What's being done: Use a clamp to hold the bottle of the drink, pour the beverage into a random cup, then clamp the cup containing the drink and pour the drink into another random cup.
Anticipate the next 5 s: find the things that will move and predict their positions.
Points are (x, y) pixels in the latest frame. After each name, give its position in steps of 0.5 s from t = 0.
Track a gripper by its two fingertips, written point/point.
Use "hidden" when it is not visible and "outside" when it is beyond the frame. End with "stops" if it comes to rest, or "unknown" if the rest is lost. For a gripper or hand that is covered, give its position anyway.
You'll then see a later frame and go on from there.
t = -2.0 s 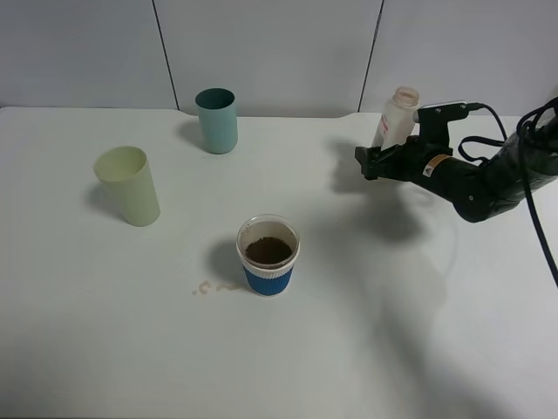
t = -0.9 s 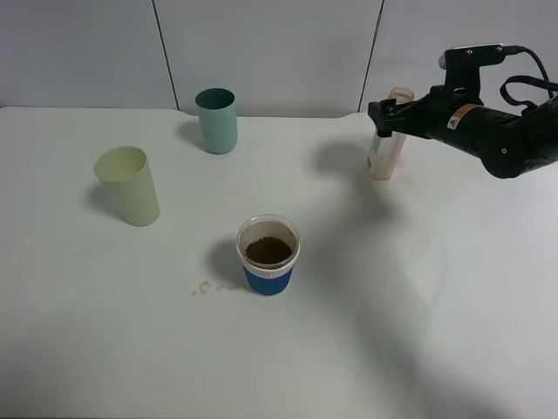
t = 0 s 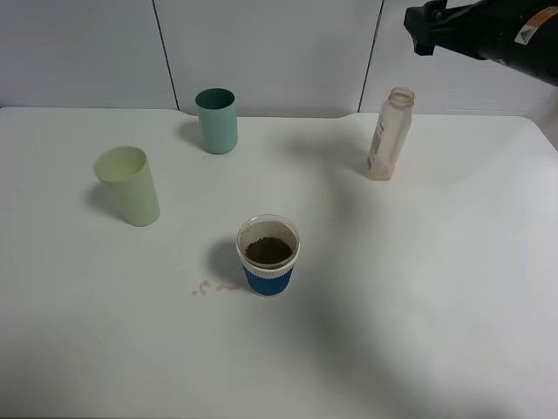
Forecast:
right gripper: (420, 50)/(408, 17) (436, 46)/(421, 17) (481, 58)/(460, 38) (541, 78)/(538, 61) outside outside outside outside outside outside outside

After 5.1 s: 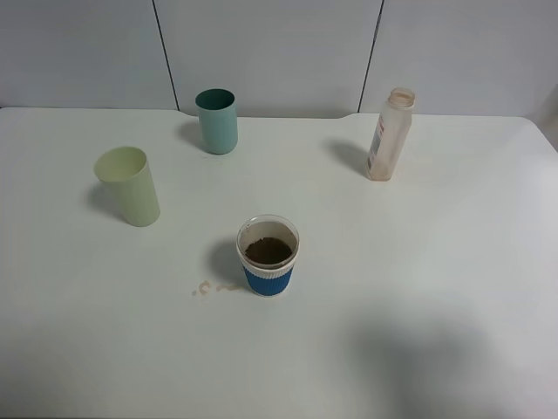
left gripper: outside outside outside outside outside outside (17, 193)/(0, 157) (53, 208)/(9, 172) (117, 218)/(54, 185) (150, 239)/(89, 205) (174, 264)/(118, 225)

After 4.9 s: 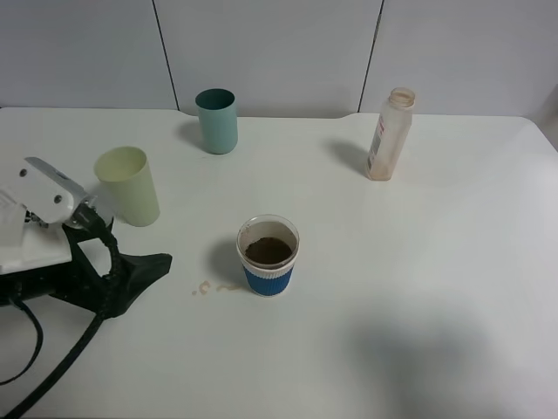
left gripper: (170, 263)/(113, 224) (193, 271)/(140, 230) (221, 288)/(173, 248) (223, 309)/(179, 269) (241, 292)/(196, 251) (252, 293)/(205, 245) (279, 299)/(235, 246) (288, 291)/(245, 237) (289, 291)/(247, 238) (288, 294)/(248, 240) (287, 296)/(249, 242)

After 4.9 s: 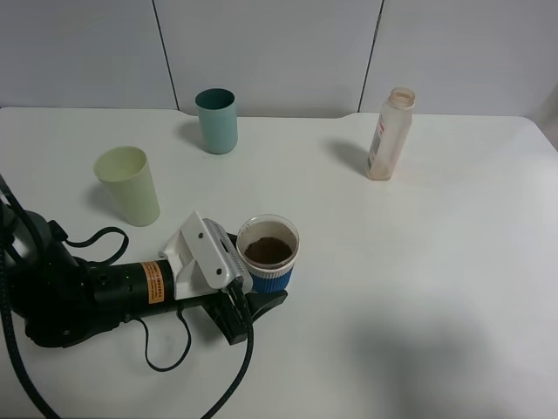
clear cup with blue sleeve: (268, 256) (268, 256) (268, 256) (271, 254) (274, 255) (232, 238) (179, 236) (126, 234) (72, 232) (28, 197) (2, 181)
left gripper: (287, 296)/(248, 242) (289, 295)/(249, 241) (302, 283)/(260, 232) (303, 280)/(265, 237) (303, 281)/(272, 244) (267, 263)/(230, 230) (217, 265)/(181, 230) (168, 267)/(132, 231) (119, 269)/(83, 232) (79, 233)/(40, 199) (33, 214)/(0, 183)

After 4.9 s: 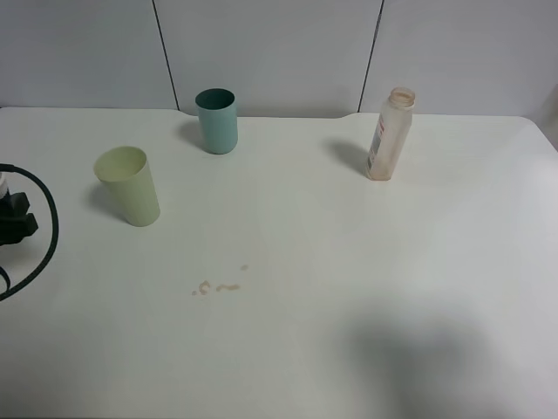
clear cup with blue sleeve: (2, 190) (1, 152) (3, 135) (11, 130) (26, 129) (35, 132) (39, 136) (49, 141) (54, 139) (56, 138) (59, 140)
left gripper: (35, 223)/(0, 191) (27, 187)/(0, 157) (33, 171)/(0, 142) (46, 163)/(2, 136) (61, 164)/(17, 135) (69, 167)/(25, 138) (71, 170)/(30, 140) (77, 174)/(38, 144) (78, 170)/(43, 142) stops

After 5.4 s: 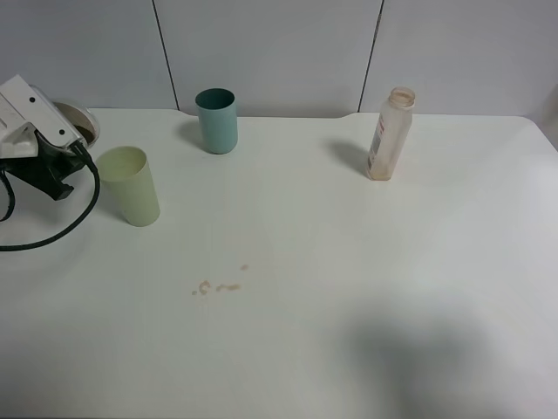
clear cup with blue sleeve: (63, 140) (65, 140) (73, 125) (74, 126) (75, 127) (75, 130) (74, 134) (73, 137) (72, 137) (72, 135) (71, 133)
left gripper: (77, 170)/(49, 141) (76, 171)/(50, 140) (83, 155)/(58, 125) (83, 157)/(59, 125) (82, 158)/(59, 125) (80, 160)/(60, 126) (78, 162)/(58, 127) (74, 165)/(57, 129) (72, 165)/(56, 129) (71, 163)/(55, 127) (69, 161)/(54, 124)

